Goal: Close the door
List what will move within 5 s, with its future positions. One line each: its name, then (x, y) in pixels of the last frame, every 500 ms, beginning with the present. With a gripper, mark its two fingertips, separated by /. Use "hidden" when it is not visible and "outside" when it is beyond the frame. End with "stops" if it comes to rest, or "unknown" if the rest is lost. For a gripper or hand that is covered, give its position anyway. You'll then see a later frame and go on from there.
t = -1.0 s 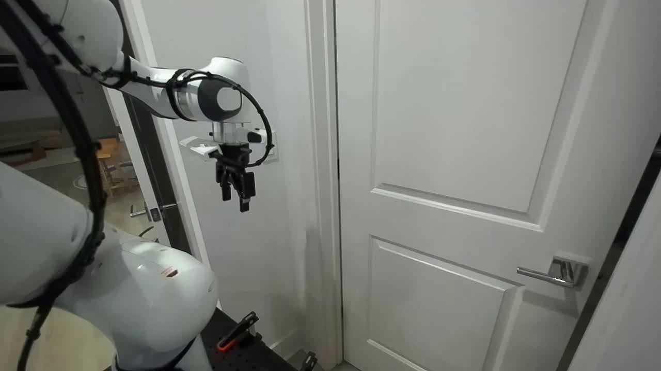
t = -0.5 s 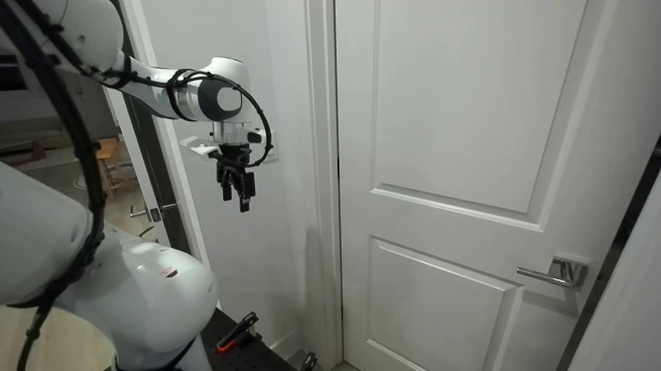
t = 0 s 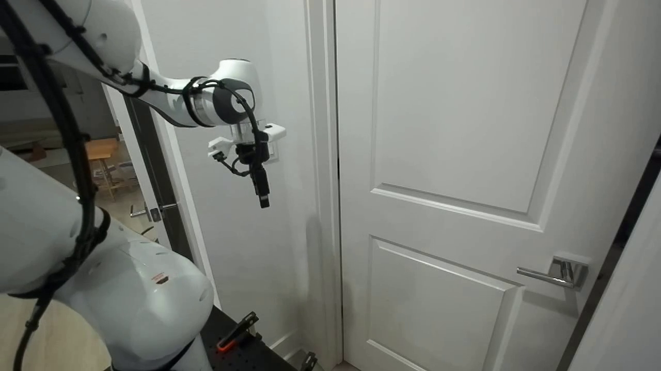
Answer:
gripper: (266, 206)/(260, 194) (292, 207)/(296, 194) (321, 211)/(332, 198) (351, 222)/(365, 209) (385, 233)/(399, 217) (411, 244)/(425, 225) (438, 253)/(453, 233) (453, 262)/(469, 245) (481, 258)/(493, 242) (507, 268)/(518, 250) (516, 271)/(524, 252)

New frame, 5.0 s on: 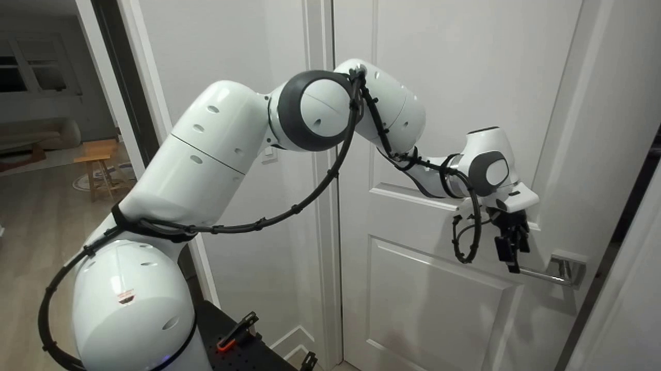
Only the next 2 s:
gripper: (516, 271)/(524, 252) (525, 284)/(531, 262) (530, 294)/(534, 272) (534, 295)/(537, 281) (536, 289)/(537, 287)

